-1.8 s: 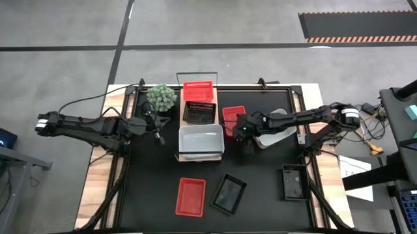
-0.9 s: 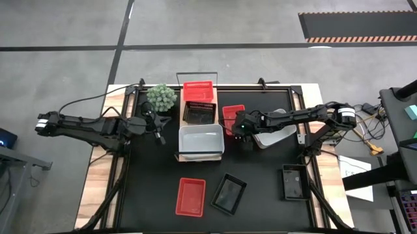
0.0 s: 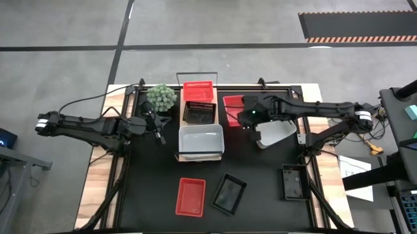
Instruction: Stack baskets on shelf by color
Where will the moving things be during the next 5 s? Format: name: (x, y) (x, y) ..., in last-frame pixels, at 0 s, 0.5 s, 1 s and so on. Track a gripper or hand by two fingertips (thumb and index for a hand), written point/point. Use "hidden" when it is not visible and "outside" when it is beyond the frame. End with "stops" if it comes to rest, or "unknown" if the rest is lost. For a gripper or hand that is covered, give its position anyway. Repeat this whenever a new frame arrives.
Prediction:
red plastic basket: (235, 111) (230, 101) (219, 96) (209, 91) (205, 93) (207, 98) (209, 104) (209, 105) (208, 104) (204, 96) (200, 91)
human hand on the right: outside outside (272, 227)/(268, 229) (263, 218)/(257, 220) (257, 217)/(251, 220) (258, 223)/(252, 226) (259, 228)/(253, 231) (259, 229)/(254, 231) (261, 228)/(256, 229) outside outside
robot's left gripper: (172, 118)/(172, 118) (172, 118)/(172, 118) (173, 116)/(173, 116) (174, 113)/(174, 113) (180, 113)/(180, 113) (198, 115)/(198, 121) (208, 109)/(207, 118) (209, 112)/(208, 117) (210, 114)/(210, 114) (208, 107)/(208, 107) (203, 97)/(203, 98)
robot's right gripper: (237, 121)/(237, 121) (239, 114)/(239, 114) (230, 105)/(230, 105) (220, 99)/(220, 98) (219, 102)/(218, 101) (223, 106)/(223, 106) (223, 111)/(223, 111) (224, 111)/(223, 111) (222, 110)/(221, 108) (227, 105)/(224, 101) (237, 102)/(236, 99)

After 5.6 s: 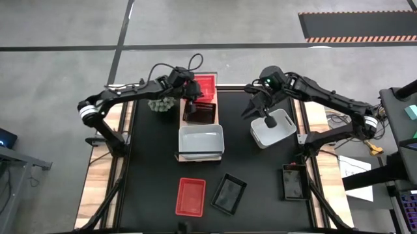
robot's left gripper: (204, 95)/(204, 95) (202, 92)/(202, 92) (202, 92)/(202, 92) (202, 92)/(202, 92) (202, 92)/(202, 93) (202, 93)/(202, 94) (202, 93)/(202, 94) (202, 93)/(202, 94) (201, 91)/(202, 95) (197, 98)/(198, 102) (194, 110)/(195, 115)
robot's right gripper: (242, 118)/(241, 116) (241, 121)/(240, 119) (242, 122)/(241, 120) (242, 122)/(241, 120) (242, 122)/(241, 120) (242, 123)/(241, 121) (242, 123)/(241, 121) (242, 123)/(241, 121) (242, 123)/(241, 121) (242, 128)/(241, 126) (237, 144)/(236, 142)

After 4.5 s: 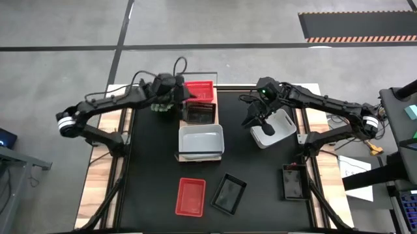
black plastic basket: (229, 194) (229, 194) (229, 194) (229, 194) (229, 194) (229, 194) (228, 192) (225, 193) (223, 150) (214, 108) (205, 100)
robot's left gripper: (197, 98)/(198, 102) (194, 110)/(195, 115) (190, 113)/(191, 118) (191, 118)/(191, 123) (191, 118)/(191, 123) (191, 118)/(191, 123) (190, 117)/(190, 122) (179, 104)/(181, 110) (176, 106)/(177, 111) (173, 101)/(175, 106) (170, 96)/(173, 100)
robot's right gripper: (242, 128)/(241, 126) (237, 144)/(236, 142) (241, 172)/(240, 170) (238, 186)/(234, 179) (241, 201)/(236, 194) (242, 201)/(238, 195) (239, 200)/(239, 200) (242, 212)/(242, 212) (235, 165)/(235, 165) (221, 119)/(221, 119) (210, 110)/(210, 110)

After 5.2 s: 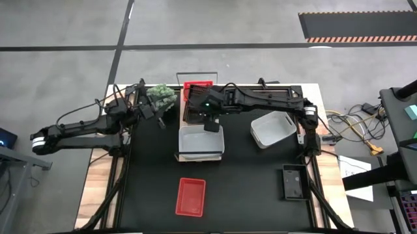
black plastic basket: (201, 99) (199, 107) (198, 111) stops
robot's left gripper: (171, 95)/(174, 100) (171, 94)/(174, 98) (172, 94)/(174, 98) (172, 94)/(174, 98) (172, 94)/(174, 98) (173, 95)/(175, 99) (174, 99)/(175, 103) (174, 99)/(175, 103) (174, 99)/(176, 103) (174, 104)/(174, 106) (179, 106)/(179, 106)
robot's right gripper: (206, 110)/(206, 110) (200, 117)/(200, 117) (201, 116)/(201, 116) (201, 114)/(201, 114) (201, 116)/(201, 112) (205, 111)/(205, 109) (218, 105)/(218, 105) (217, 103)/(217, 103) (214, 102)/(214, 102) (217, 107)/(217, 107) (218, 107)/(218, 107)

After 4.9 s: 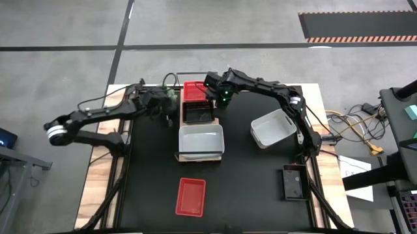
white plastic basket: (273, 129) (273, 129) (273, 129) (273, 129) (273, 129) (273, 129) (273, 129) (273, 127) (270, 125) (259, 113) (243, 111)
robot's right gripper: (218, 107)/(218, 107) (218, 107)/(218, 107) (219, 106)/(219, 106) (225, 108)/(225, 108) (249, 129)/(250, 128) (264, 137)/(266, 131) (279, 145)/(279, 138) (276, 143)/(275, 139) (267, 137)/(267, 137) (254, 124)/(254, 124) (237, 123)/(237, 123)

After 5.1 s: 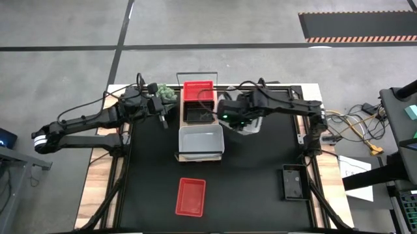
white plastic basket: (240, 111) (222, 113) (218, 119) (217, 127) (220, 125) (220, 125) (220, 125) (219, 126) (214, 127) (209, 127) (205, 128)
robot's right gripper: (233, 124)/(233, 124) (221, 126)/(221, 126) (218, 133)/(218, 133) (215, 140)/(215, 139) (212, 140)/(212, 137) (229, 110)/(229, 110) (239, 100)/(239, 100) (244, 113)/(244, 113) (240, 118)/(240, 118) (233, 120)/(233, 120) (230, 121)/(230, 121)

